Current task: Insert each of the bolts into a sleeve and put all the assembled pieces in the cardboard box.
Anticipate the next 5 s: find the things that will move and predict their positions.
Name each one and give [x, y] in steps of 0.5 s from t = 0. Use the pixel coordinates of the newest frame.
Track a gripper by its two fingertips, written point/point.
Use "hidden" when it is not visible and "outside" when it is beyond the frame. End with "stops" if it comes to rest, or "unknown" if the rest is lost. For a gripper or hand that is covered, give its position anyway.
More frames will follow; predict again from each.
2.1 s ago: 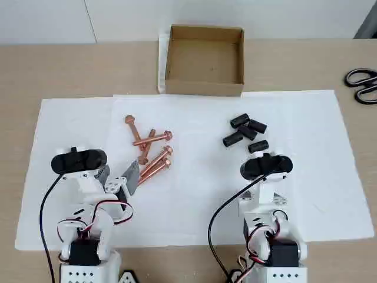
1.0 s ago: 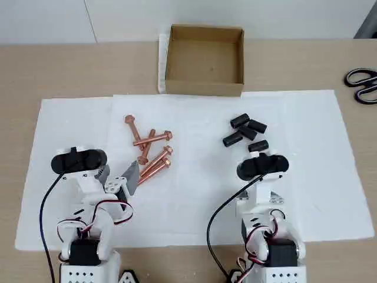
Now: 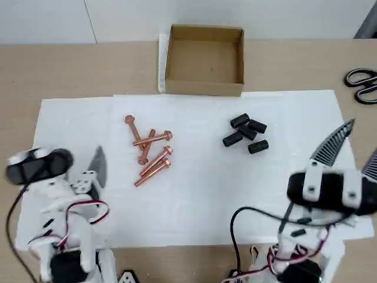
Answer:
left gripper: [67, 155]/[100, 145] [61, 140]/[92, 129] [57, 126]/[85, 115] [70, 128]/[99, 120] [81, 137]/[110, 132] [78, 137]/[105, 130] [78, 137]/[106, 130] [79, 140]/[106, 132] stops
right gripper: [355, 119]/[376, 139] [341, 122]/[367, 135] [323, 126]/[352, 130] [271, 136]/[288, 122] [261, 146]/[273, 126] [254, 147]/[263, 124] [252, 146]/[257, 124] [249, 144]/[253, 124] [249, 142]/[255, 122] [248, 142]/[252, 122] [247, 142]/[251, 123]

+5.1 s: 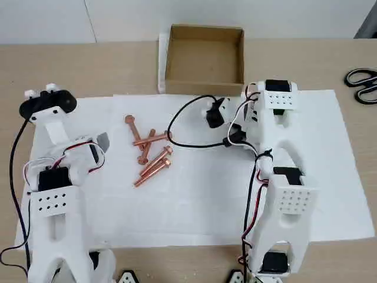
right gripper: [247, 142]/[251, 123] [248, 143]/[252, 123] [250, 144]/[254, 122] [250, 146]/[255, 123] [249, 148]/[254, 126] [247, 149]/[250, 128] [247, 146]/[249, 124] [246, 141]/[249, 120] [254, 160]/[256, 133] stops

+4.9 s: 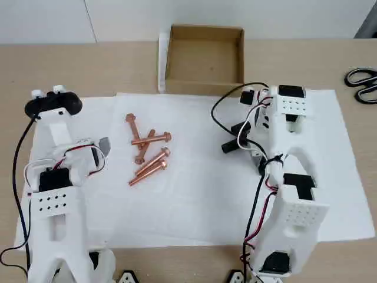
copper bolt: [152, 139] [152, 139] [152, 139] [152, 139] [152, 139] [152, 139] [152, 139] [152, 139] [152, 139] [148, 139] [143, 139]
left gripper: [81, 142]/[108, 137] [81, 142]/[108, 137] [81, 142]/[108, 137] [81, 142]/[108, 137] [81, 142]/[108, 138] [81, 143]/[108, 138] [95, 141]/[121, 142] [129, 136]/[151, 150] [142, 129]/[158, 144] [144, 134]/[152, 141] [143, 133]/[150, 137]
right gripper: [257, 159]/[258, 133] [257, 160]/[257, 138] [258, 161]/[258, 146] [260, 160]/[259, 148] [262, 156]/[261, 145] [264, 152]/[264, 141] [266, 148]/[267, 137] [269, 143]/[271, 133] [274, 143]/[277, 133] stops

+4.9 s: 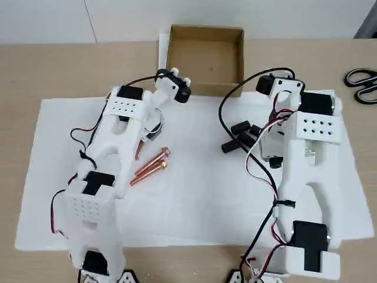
copper bolt: [143, 141] [141, 130] [110, 137] [109, 141] [110, 147] [112, 166] [112, 170] [109, 159] [104, 145] [99, 131] [115, 133]
left gripper: [143, 135]/[150, 140] [141, 123]/[148, 127] [108, 132]/[116, 135] [107, 136]/[115, 138] [109, 141]/[116, 144] [112, 161]/[120, 164] [112, 160]/[121, 163] [109, 150]/[117, 152] [104, 137]/[113, 139] [99, 124]/[108, 126] [117, 122]/[125, 125]
right gripper: [274, 143]/[277, 133] [274, 143]/[277, 133] [270, 143]/[272, 133] [265, 143]/[267, 133] [265, 143]/[267, 133] [265, 143]/[267, 133] [265, 143]/[267, 133] [266, 140]/[270, 130] [267, 136]/[273, 128] [269, 133]/[276, 125] [267, 135]/[278, 129]

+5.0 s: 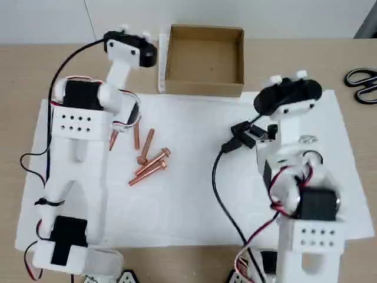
copper bolt: [115, 133] [151, 125] [183, 84] [192, 97] [201, 117] [200, 117] [199, 119] [199, 126] [199, 130] [198, 139] [198, 148]
black sleeve: [273, 131] [227, 147] [223, 149] [205, 158] [206, 162] [206, 162] [206, 162] [206, 162] [205, 163] [204, 163] hidden
left gripper: [117, 122]/[125, 125] [147, 111]/[156, 113] [178, 80]/[190, 82] [188, 93]/[199, 94] [196, 114]/[208, 114] [196, 114]/[207, 114] [194, 115]/[206, 116] [194, 122]/[206, 123] [193, 126]/[205, 127] [192, 136]/[204, 137] [192, 146]/[204, 148]
right gripper: [267, 135]/[278, 129] [224, 153]/[234, 147] [215, 152]/[228, 147] [198, 161]/[211, 156] [199, 165]/[211, 159] stops

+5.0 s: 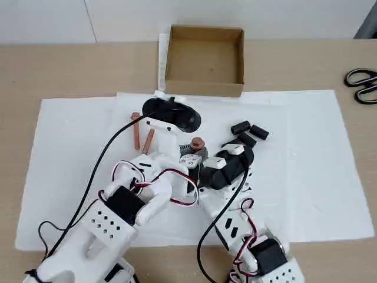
copper bolt: [198, 148] [202, 159] [204, 160] [231, 147] hidden hidden hidden hidden hidden [191, 65] [191, 65]
black sleeve: hidden [202, 163] [204, 165] [229, 153] [236, 91] hidden hidden hidden hidden [191, 63] [191, 63]
left gripper: [192, 146]/[204, 148] [190, 155]/[211, 159] [180, 129]/[206, 133] [141, 140]/[167, 143] [100, 144]/[127, 142] [83, 143]/[110, 139] stops
right gripper: [197, 166]/[209, 160] [197, 165]/[210, 159] [197, 165]/[210, 159] [223, 153]/[236, 148] [230, 92]/[242, 88] [213, 53]/[224, 49] [188, 50]/[198, 46] [182, 49]/[196, 46] [188, 43]/[208, 38] [204, 33]/[227, 26] [268, 41]/[296, 35]

